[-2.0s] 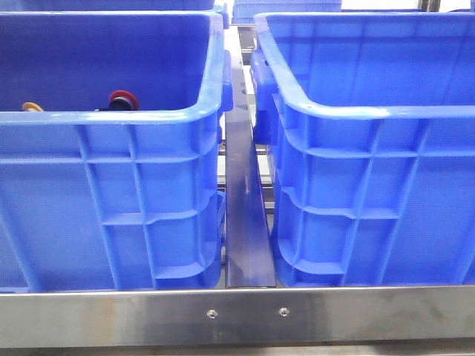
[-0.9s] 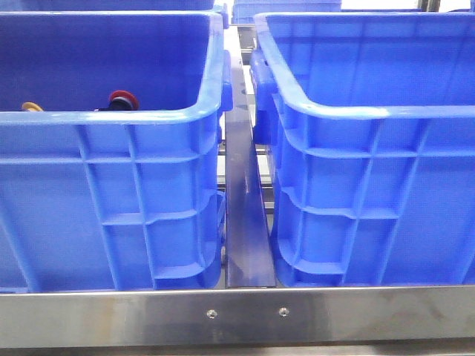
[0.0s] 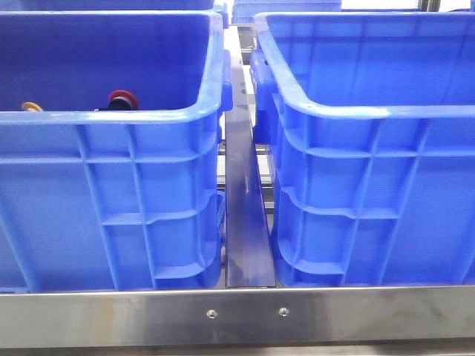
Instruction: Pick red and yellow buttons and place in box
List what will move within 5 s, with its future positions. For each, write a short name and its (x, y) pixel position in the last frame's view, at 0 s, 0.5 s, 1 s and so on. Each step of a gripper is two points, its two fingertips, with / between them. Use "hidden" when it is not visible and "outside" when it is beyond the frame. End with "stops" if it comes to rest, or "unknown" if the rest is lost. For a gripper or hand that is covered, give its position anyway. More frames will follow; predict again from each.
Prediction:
yellow push button: (25, 122) hidden hidden hidden (21, 86) (64, 53) (162, 26) (207, 14) (214, 14) stops
left gripper: outside outside outside (0, 125)/(35, 125) (0, 109)/(31, 107) (42, 71)/(74, 64) (142, 40)/(175, 29) (187, 28)/(221, 14) (195, 28)/(232, 14) stops

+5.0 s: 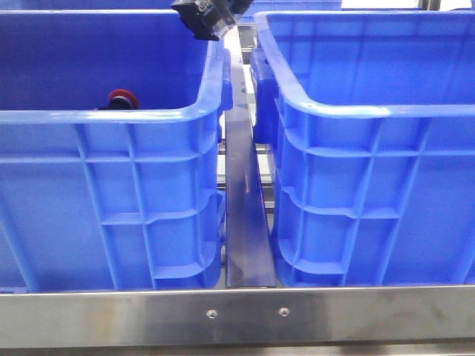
yellow push button: (217, 13) (288, 1) (345, 38) (370, 86) hidden hidden (379, 109) stops
left gripper: (197, 28)/(235, 13) (196, 7)/(257, 10) (195, 9)/(256, 11) (194, 9)/(255, 12) (194, 9)/(255, 12) (194, 9)/(255, 12) (171, 7)/(236, 6) (68, 25)/(145, 30) (74, 68)/(144, 70) (81, 110)/(142, 110) (90, 129)/(135, 128)
right gripper: outside outside (356, 31)/(362, 22) (368, 75)/(375, 66) (366, 101)/(375, 91) (367, 120)/(377, 108) (376, 67)/(387, 58) outside outside outside outside

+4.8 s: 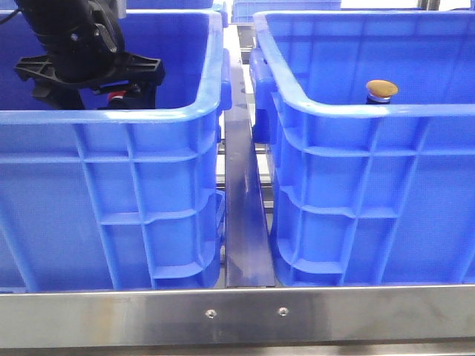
red push button: (118, 112) (122, 113) (114, 72) (197, 15) (288, 24) (291, 25) (291, 16) (379, 9) (454, 44) (465, 94) (465, 102)
left gripper: (83, 130)/(141, 128) (99, 129)/(126, 128) (92, 93)/(122, 89) (179, 33)/(209, 21) (266, 44)/(307, 31) (267, 46)/(312, 31) (240, 36)/(319, 43) (221, 20)/(316, 32) (213, 11)/(309, 22) stops
right gripper: outside outside outside outside outside outside outside outside (469, 56)/(474, 47) (466, 82)/(472, 73) (462, 90)/(469, 82)

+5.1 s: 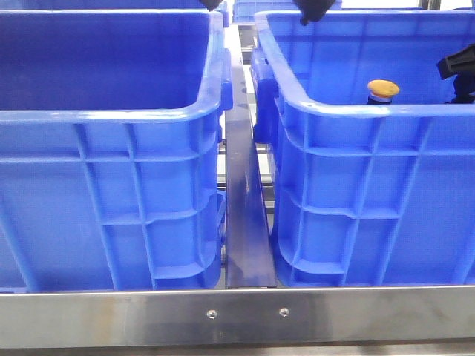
red push button: (465, 102) (465, 113) (458, 122) (462, 123) stops

